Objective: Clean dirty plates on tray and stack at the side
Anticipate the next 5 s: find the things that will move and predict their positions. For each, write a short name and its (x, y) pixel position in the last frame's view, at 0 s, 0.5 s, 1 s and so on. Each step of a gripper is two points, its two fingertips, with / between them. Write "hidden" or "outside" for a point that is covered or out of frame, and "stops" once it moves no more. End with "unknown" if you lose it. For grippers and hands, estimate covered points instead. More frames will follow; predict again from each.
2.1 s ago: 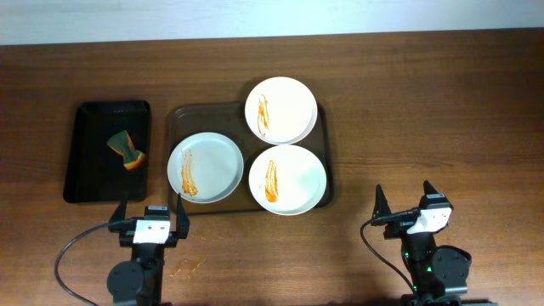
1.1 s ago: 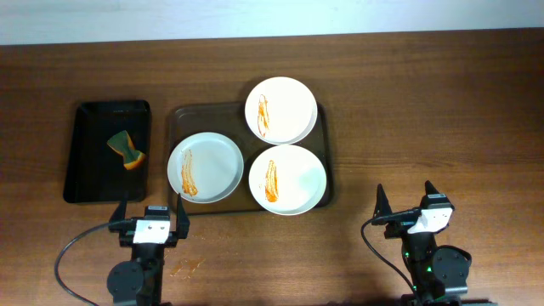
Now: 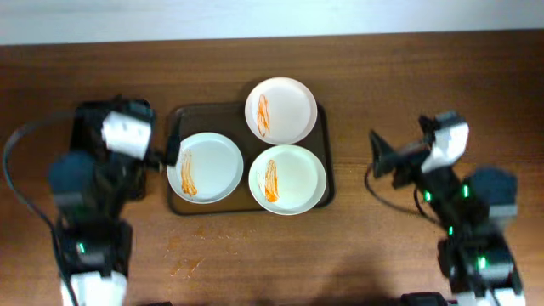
pale blue plate: (206, 167) (206, 167) (206, 167) (205, 163) (205, 159) stops
robot's left gripper: (124, 91)/(177, 112) (173, 83)/(204, 93) (108, 108)/(151, 95) (102, 112)/(145, 98) (109, 119)/(150, 106) (114, 132)/(138, 121) (119, 166)/(141, 154) (132, 163)/(144, 156) (140, 162)/(140, 162) (136, 164)/(144, 159) (114, 153)/(147, 133)
robot's right gripper: (368, 129)/(413, 115) (334, 85)/(366, 83) (226, 125)/(251, 120) (234, 160)/(245, 158) (236, 148)/(242, 148) (238, 152)/(239, 152) stops

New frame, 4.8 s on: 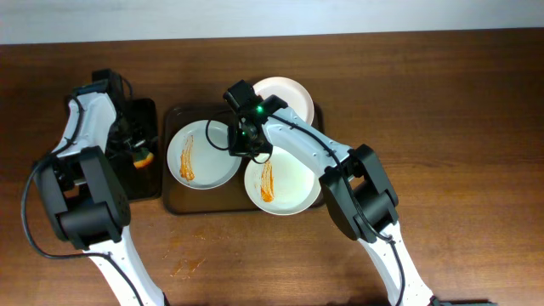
green and orange sponge: (136, 150) (136, 150) (135, 150) (136, 150) (137, 147) (145, 128) (174, 132) (197, 145) (200, 152) (197, 150) (197, 141)
robot's left gripper: (120, 166)/(151, 148) (114, 145)/(143, 128) (133, 138)/(133, 138) (112, 149)/(146, 132) (133, 147)/(145, 140) (139, 127)/(139, 127) (196, 131)/(196, 131) (203, 161)/(203, 161) (200, 130)/(200, 130) (225, 160)/(225, 160) (186, 150)/(186, 150)

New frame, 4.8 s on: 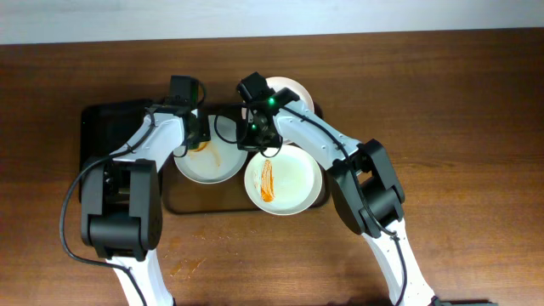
green and orange sponge: (199, 140) (193, 144) (187, 148) (182, 151) (199, 151) (215, 151) (221, 159) (213, 167) (199, 160) (204, 137) (175, 103)
pale blue plate: (211, 149) (207, 150) (204, 152) (201, 154) (200, 156) stops
robot's left gripper: (194, 133)/(194, 133) (223, 157)/(223, 157) (212, 160)/(212, 160) (173, 151)/(173, 151) (216, 135)/(216, 135) (193, 156)/(193, 156) (175, 162)/(175, 162) (231, 156)/(231, 156) (197, 172)/(197, 172) (193, 139)/(193, 139) (175, 96)/(175, 96)
robot's right gripper: (245, 148)/(245, 148) (243, 150)/(243, 150) (236, 152)/(236, 152) (235, 152)/(235, 152) (235, 153)/(235, 153) (234, 153)/(234, 153) (234, 153)/(234, 153) (234, 153)/(234, 153) (234, 153)/(234, 153) (234, 153)/(234, 153) (227, 154)/(235, 154)

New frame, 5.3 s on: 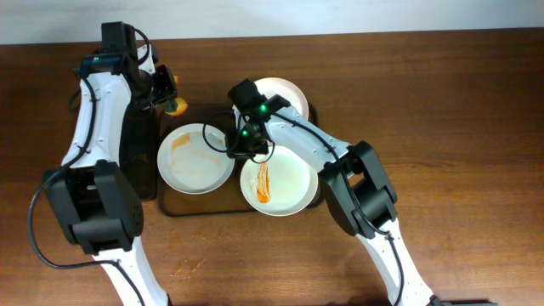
pale blue plate: (196, 158) (235, 128) (224, 108) (221, 110) (243, 111) (339, 102) (373, 137) stops
pale green plate: (279, 180) (279, 180) (279, 180) (279, 180) (279, 180) (279, 180) (279, 180) (279, 180) (279, 180) (260, 178) (229, 175)
robot's right gripper: (230, 156)/(231, 156) (270, 121)/(270, 120) (250, 112)/(250, 112) (249, 112)/(249, 112) (268, 109)/(268, 109) (389, 113)/(389, 113) (402, 149)/(413, 155) (334, 141)/(348, 145) (308, 172)/(317, 174) (308, 184)/(309, 184) (255, 158)/(255, 158)

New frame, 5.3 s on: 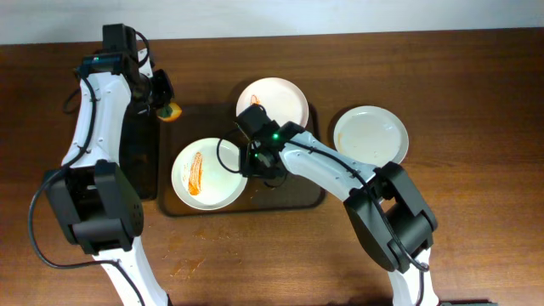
green and orange sponge: (168, 105) (181, 131) (197, 152) (214, 152) (221, 150) (220, 147) (213, 159) (220, 169) hidden (230, 176) (233, 173)
pale green plate: (210, 173) (217, 164) (224, 154) (223, 155) (222, 157) (221, 159) (217, 163) (213, 166) (210, 161) stops
robot's left gripper: (168, 100)/(168, 100) (178, 111)/(178, 111) (205, 156)/(205, 156) (223, 169)/(223, 169) (208, 139)/(208, 139) (248, 172)/(248, 172) (192, 154)/(192, 154) (226, 166)/(226, 166) (185, 166)/(185, 166) (212, 175)/(212, 175) (246, 172)/(246, 172)
robot's right gripper: (244, 170)/(254, 171) (244, 176)/(246, 177) (257, 159)/(257, 159) (257, 160)/(257, 160) (255, 160)/(255, 160) (254, 162)/(254, 162) (251, 163)/(251, 163) stops

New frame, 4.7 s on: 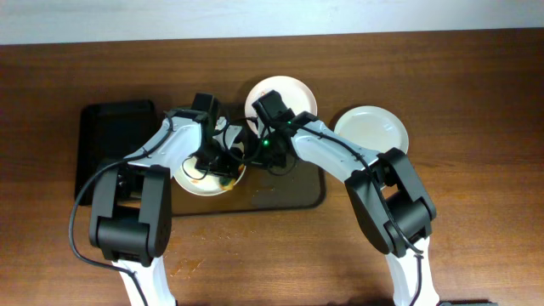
green and orange sponge: (230, 176) (235, 172) (195, 178) (210, 159) (216, 165) (206, 144) (192, 109) (184, 106) (181, 105) (184, 112) (191, 121)
pale green plate: (209, 162) (212, 162) (210, 165) (209, 166) (209, 166) (207, 163) (207, 159) (222, 158) (248, 139) (258, 120) (233, 148)
robot's left gripper: (239, 178)/(239, 178) (241, 169)/(241, 169) (183, 178)/(183, 178) (231, 160)/(231, 160) (203, 175)/(203, 175) (206, 139)/(206, 139) (193, 103)/(193, 103) (187, 97)/(187, 97) (182, 97)/(182, 97) (185, 103)/(185, 103) (202, 119)/(202, 119)
robot's right gripper: (246, 163)/(246, 163) (249, 161)/(249, 161) (247, 162)/(247, 162) (247, 163)/(247, 163) (247, 163)/(247, 163) (242, 161)/(255, 163) (238, 156)/(245, 157) (245, 164)/(245, 164) (284, 136)/(284, 136) (288, 113)/(288, 113) (263, 154)/(264, 154)

